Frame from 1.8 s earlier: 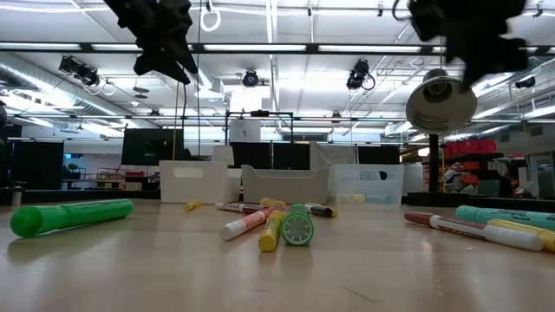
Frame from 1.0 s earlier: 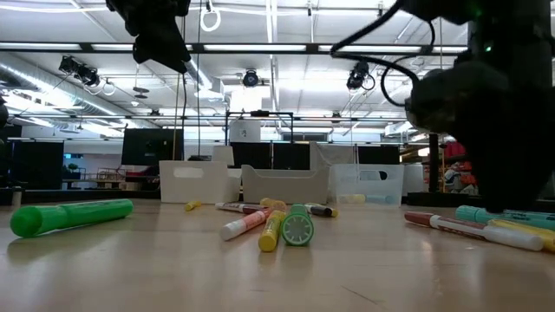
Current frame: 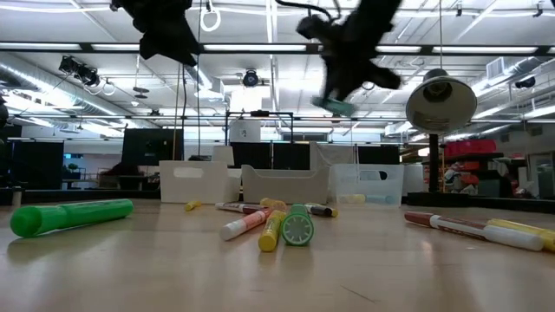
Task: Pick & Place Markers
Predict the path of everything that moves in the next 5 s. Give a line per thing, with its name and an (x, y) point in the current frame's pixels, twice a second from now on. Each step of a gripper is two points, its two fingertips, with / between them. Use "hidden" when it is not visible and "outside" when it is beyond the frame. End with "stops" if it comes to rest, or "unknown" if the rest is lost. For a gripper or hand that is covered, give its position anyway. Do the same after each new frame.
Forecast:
teal marker: (334, 106) (345, 146) (351, 176) (359, 196) (367, 198) stops
yellow highlighter: (193, 205) (193, 205) (193, 205) (193, 205) (193, 205) (193, 205) (193, 205) (193, 205) (193, 205) (181, 201) (166, 195)
robot's left gripper: (195, 65)/(199, 54) (212, 49)/(221, 40) (211, 53)/(222, 44) (216, 53)/(225, 44) (218, 53)/(225, 43) (205, 63)/(212, 48) (155, 99)/(175, 85) (140, 174)/(177, 164) (169, 201)/(203, 196) (180, 209)/(198, 208) (171, 205)/(175, 206)
robot's right gripper: (326, 107)/(330, 109) (337, 142)/(340, 142) (343, 185)/(346, 185) (352, 190)/(361, 189) (322, 130)/(335, 133) (320, 92)/(325, 97) (362, 95)/(362, 97) (407, 65)/(405, 71) (422, 60)/(420, 67) (422, 60)/(420, 67) (411, 51)/(411, 59)

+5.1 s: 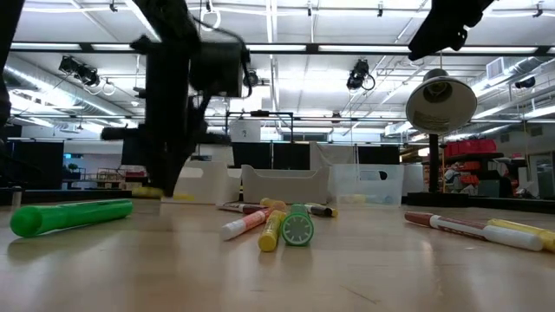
yellow highlighter: (163, 194) (176, 185) (188, 176) hidden hidden hidden hidden hidden hidden hidden hidden
green marker: (73, 217) (73, 217) (73, 217) (73, 217) (73, 217) (73, 217) (73, 217) (73, 217) (100, 213) (227, 110) (280, 14)
robot's left gripper: (164, 193)/(168, 194) (195, 130)/(197, 129) (203, 169)/(205, 169) (198, 189)/(202, 188) (199, 168)/(213, 162) (190, 98)/(205, 90) (95, 110)/(132, 98) (51, 227)/(118, 211) (104, 230)/(117, 228) (236, 117)/(242, 112) (288, 21)/(290, 15)
robot's right gripper: (411, 50)/(411, 59) (369, 33)/(375, 44) (337, 33)/(345, 46) (336, 29)/(345, 44) (337, 33)/(345, 44) (360, 62)/(363, 66) (362, 69)/(363, 72) (362, 71)/(364, 74) (368, 76)/(368, 79) (370, 69)/(368, 75) (321, 15)/(321, 40)

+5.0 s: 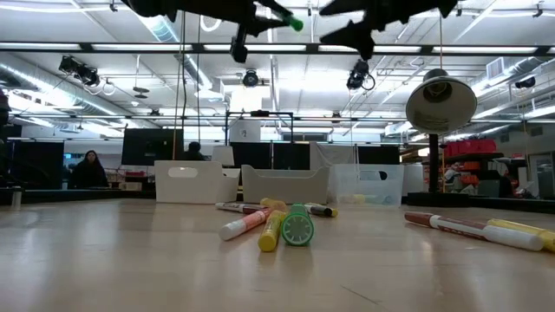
green marker: (280, 14) (275, 10) (276, 7) (281, 5) (334, 60) (362, 134) (363, 159) (361, 179) (364, 193) (369, 199) (371, 199)
robot's left gripper: (288, 21)/(290, 15) (286, 17)/(287, 11) (287, 15)/(288, 9) (287, 18)/(289, 6) (292, 40)/(296, 14) (290, 37)/(293, 13) (266, 8)/outside stops
robot's right gripper: (321, 15)/(321, 40) (297, 12)/(306, 33) (286, 14)/(291, 27) (293, 15)/(294, 19) (342, 54)/(344, 58) (388, 127)/(392, 128) (376, 154)/(380, 153) (364, 165)/(368, 165) (364, 177)/(371, 176) (361, 174)/(374, 174) (329, 115)/(346, 121)

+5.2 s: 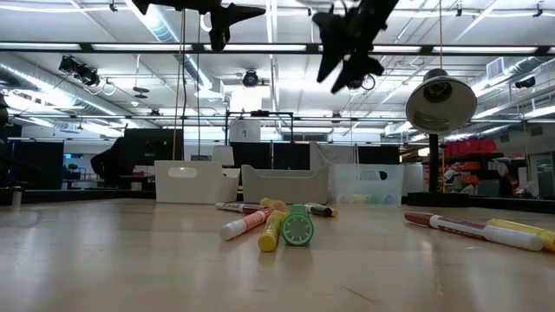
white marker with brown cap: (241, 208) (241, 208) (241, 208) (241, 208) (241, 208) (241, 208) (241, 208) (241, 208) (211, 209) (190, 208) (191, 208)
robot's left gripper: (264, 11)/outside (267, 1)/outside (221, 32)/(223, 28) (189, 125)/(203, 116) (211, 206)/(244, 193) (191, 216)/(212, 212) (203, 210)/(229, 202) (202, 220)/(229, 213) (199, 220)/(206, 220) (197, 215)/(209, 214) (179, 211)/(200, 211)
robot's right gripper: (320, 83)/(333, 92) (355, 13)/(360, 30) (440, 12)/(434, 41) (482, 49)/(473, 77) (461, 50)/(455, 74) (458, 47)/(453, 72) (448, 48)/(446, 71) stops

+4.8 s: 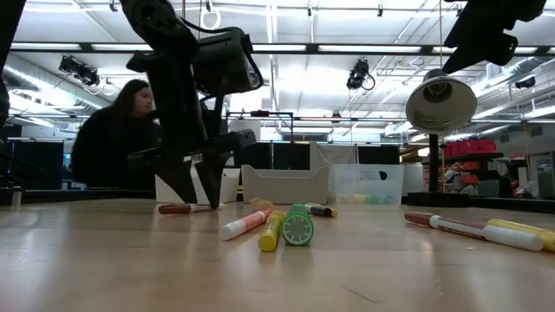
white marker with brown cap: (191, 208) (191, 208) (186, 206) (175, 203) (232, 144) (271, 111) hidden hidden hidden hidden hidden
robot's left gripper: (185, 212)/(205, 211) (175, 214)/(193, 216) (178, 217)/(189, 218) (177, 214)/(181, 214) (232, 146)/(235, 146) (272, 98)/(273, 97) (265, 157)/(265, 158) (275, 174)/(274, 176) (277, 159)/(275, 165) (279, 85)/(289, 80) (263, 68)/(270, 61)
robot's right gripper: (448, 47)/(446, 71) (448, 48)/(446, 71) (448, 47)/(446, 71) (447, 46)/(445, 70) (447, 46)/(445, 70) (446, 40)/(447, 67) (400, 29)/(411, 54) (379, 29)/(391, 52) (378, 29)/(390, 52) (385, 42)/(394, 64) (397, 33)/(399, 59)

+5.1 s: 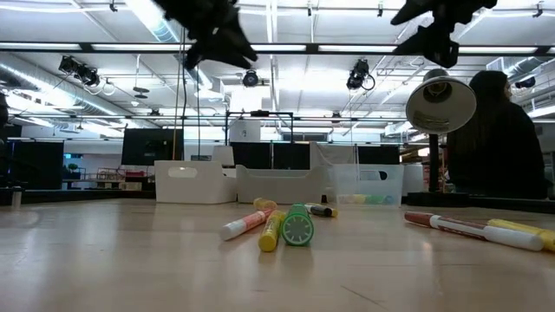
yellow highlighter: (323, 210) (323, 210) (323, 210) (323, 210) (323, 210) (323, 210) (323, 210) (324, 210) (346, 209) (367, 174) (99, 220)
white marker with black cap: (315, 210) (315, 210) (315, 210) (315, 210) (315, 210) (315, 210) (315, 210) (316, 210) (321, 209) (333, 209) (348, 209)
orange highlighter: (265, 205) (265, 205) (265, 205) (265, 205) (265, 205) (265, 205) (265, 205) (265, 205) (265, 205) (265, 205) (233, 207)
robot's left gripper: (249, 67)/(255, 60) (191, 75)/(193, 68) (165, 84)/(166, 78) (163, 86)/(164, 80) (163, 86)/(164, 80) (162, 88)/(164, 82) (162, 89)/(164, 83) (162, 90)/(164, 84) (162, 90)/(164, 84) (161, 87)/(162, 80) (188, 59)/(188, 50)
robot's right gripper: (393, 26)/(395, 53) (330, 5)/(335, 36) (292, 40)/(307, 65) (322, 85)/(346, 104) (328, 112)/(357, 132) (320, 142)/(348, 159) (313, 188)/(335, 197) (312, 208)/(327, 213) (342, 222)/(343, 222) (356, 179)/(357, 179) (294, 73)/(294, 73)

